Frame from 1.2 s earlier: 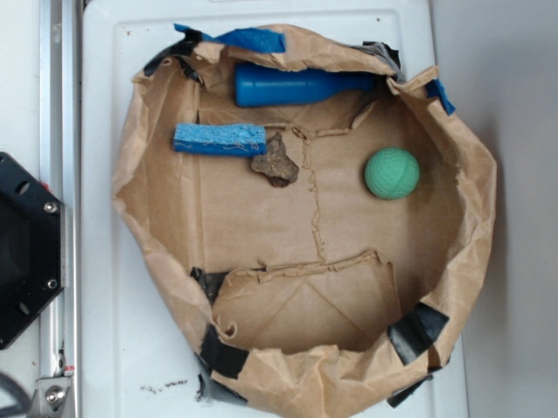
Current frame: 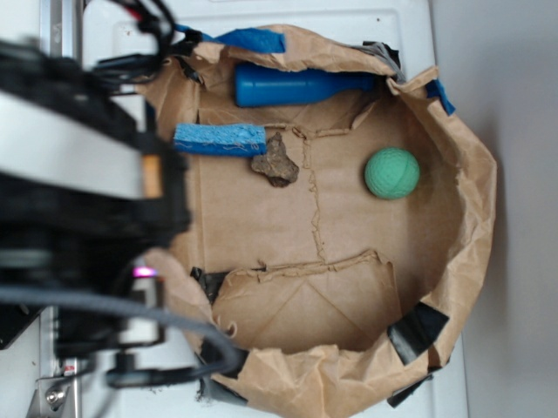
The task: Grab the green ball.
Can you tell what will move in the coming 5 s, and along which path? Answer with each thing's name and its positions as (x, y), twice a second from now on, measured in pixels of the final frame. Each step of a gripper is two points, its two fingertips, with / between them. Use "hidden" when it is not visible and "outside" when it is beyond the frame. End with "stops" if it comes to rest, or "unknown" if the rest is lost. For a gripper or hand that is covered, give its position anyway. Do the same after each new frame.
robot's right gripper: (162, 171)/(164, 298) (272, 160)/(281, 263) (324, 152)/(329, 236) (359, 160)/(363, 242) (381, 162)/(387, 244) (386, 160)/(391, 241) (384, 158)/(389, 239) (380, 152)/(383, 233) (366, 143)/(371, 224) (368, 134)/(375, 214) (378, 145)/(383, 221)

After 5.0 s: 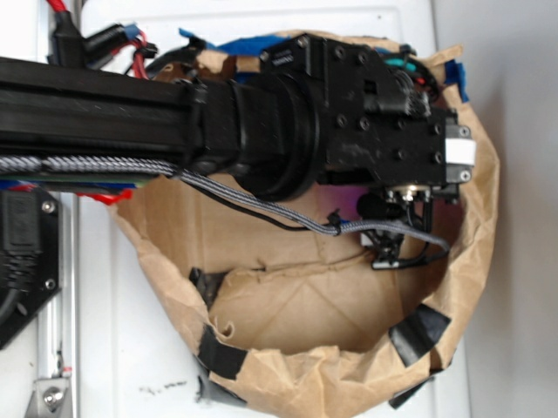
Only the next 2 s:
green ball: hidden hidden hidden (371, 178) (351, 185)
robot's right gripper: (378, 145)/(383, 221) (387, 146)/(391, 217) (389, 161)/(393, 207) (373, 173)/(377, 216) (332, 192)/(335, 242)

